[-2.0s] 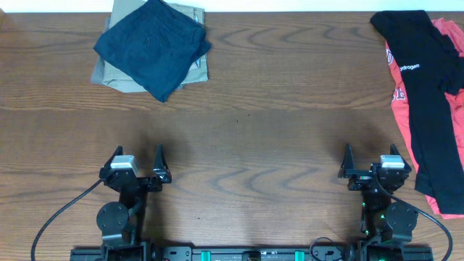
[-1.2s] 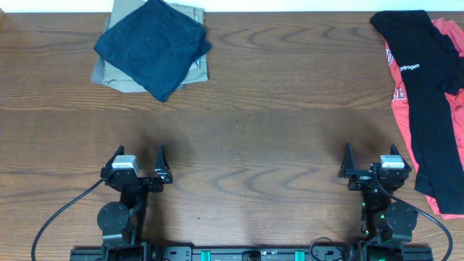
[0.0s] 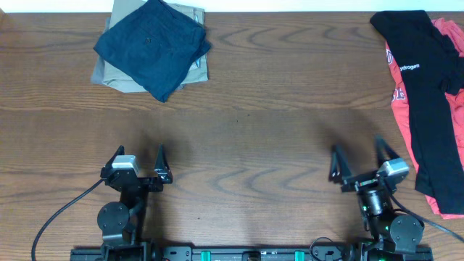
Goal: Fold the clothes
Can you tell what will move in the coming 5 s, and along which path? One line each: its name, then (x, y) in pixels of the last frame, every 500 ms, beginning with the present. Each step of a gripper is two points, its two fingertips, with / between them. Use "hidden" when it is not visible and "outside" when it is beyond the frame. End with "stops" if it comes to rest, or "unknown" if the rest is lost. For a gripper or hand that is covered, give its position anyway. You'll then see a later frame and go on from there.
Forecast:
robot's right gripper: (335, 146)/(374, 136) (341, 165)/(373, 138) (364, 100)/(409, 93) (403, 25)/(449, 30) (447, 24)/outside (459, 65)/outside (448, 80)/outside (445, 76)/outside (443, 78)/(458, 86) (448, 81)/(449, 82) (450, 76)/(450, 76)

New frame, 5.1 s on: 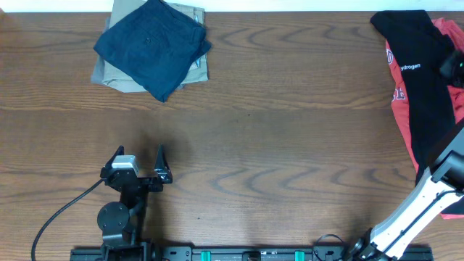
black t-shirt with white logo: (429, 101) (425, 94) (361, 91) (303, 101) (287, 109) (281, 117) (274, 120) stops
robot's right gripper: (451, 68)/(451, 68) (396, 35)/(396, 35) (271, 43)/(271, 43) (199, 102)/(201, 101) (211, 116)/(211, 116) (185, 154)/(209, 139) (259, 104)/(293, 98) (312, 59)/(344, 64) (306, 58)/(331, 64) (310, 62)/(322, 66) (294, 42)/(295, 42)

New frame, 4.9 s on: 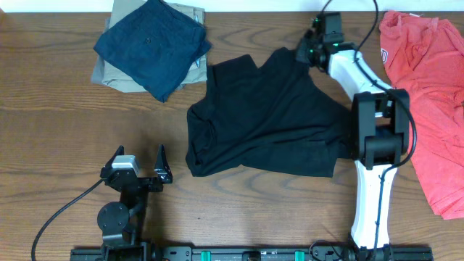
black t-shirt with white logo: (274, 119) (281, 109) (283, 107) stops
robot's right gripper: (302, 51)/(302, 51) (299, 10)/(301, 10) (295, 16)/(324, 24) (311, 40)/(346, 50) (337, 65)/(379, 79) (315, 107)/(353, 118) (308, 125)/(338, 135) (310, 137)/(332, 146) (314, 139)/(326, 144) (319, 140)/(319, 140) (325, 139)/(325, 139)

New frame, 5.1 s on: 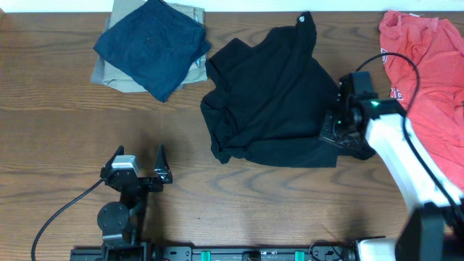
robot's left gripper: (126, 142)/(165, 144) (126, 142)/(165, 144) (126, 142)/(165, 144) (136, 142)/(172, 146) (162, 140)/(193, 155) (174, 129)/(204, 135) (201, 124)/(233, 133) (216, 125)/(249, 128) (227, 114)/(260, 112) (226, 131)/(257, 124) (233, 131)/(264, 126)
robot's right gripper: (327, 137)/(327, 137) (357, 151)/(357, 151) (395, 163)/(395, 163) (385, 154)/(385, 154) (380, 148)/(380, 148) stops

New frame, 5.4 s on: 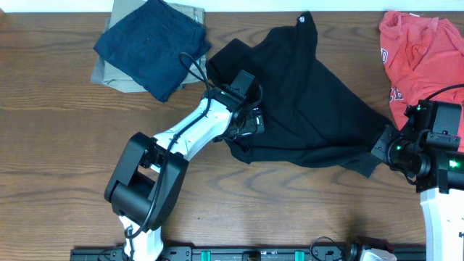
black t-shirt with white logo: (291, 107) (291, 107) (291, 107) (291, 107) (293, 105) (288, 111) (280, 126) (281, 135) (291, 88) (312, 38) (291, 91)
robot's left gripper: (234, 129)/(266, 124) (235, 132)/(267, 127) (237, 131)/(258, 129) (241, 132)/(249, 131) (243, 129)/(244, 129) (227, 108)/(228, 108) (170, 116)/(171, 115) (162, 91)/(164, 91) outside outside (211, 86)/(212, 86)
robot's right gripper: (378, 144)/(378, 144) (378, 143)/(378, 143) (378, 144)/(378, 144) (378, 144)/(378, 144) (378, 144)/(378, 144) (377, 143)/(377, 143) (409, 119)/(409, 119) (434, 93)/(434, 93) (435, 12)/(435, 12) outside (422, 99)/(422, 99)

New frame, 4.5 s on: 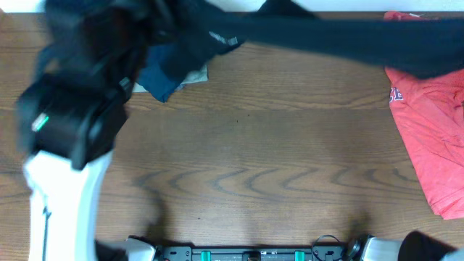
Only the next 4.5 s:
black t-shirt with white logo: (312, 38) (291, 91) (287, 105) (283, 119) (280, 131) (276, 144) stops
robot's left gripper: outside (211, 86)/(212, 86) (204, 104)/(206, 104) (186, 160)/(186, 160) (168, 169)/(196, 167) (178, 101)/(189, 99) (206, 70)/(207, 70) (206, 106)/(208, 106) (188, 129)/(220, 125) (186, 134)/(218, 130)
robot's right gripper: outside (422, 99)/(422, 99) (411, 136)/(411, 136) (417, 154)/(417, 154) (391, 154)/(421, 178) (377, 144)/(406, 162) (381, 145)/(396, 154) (382, 132)/(402, 145) (383, 140)/(404, 160) (382, 148)/(403, 169)

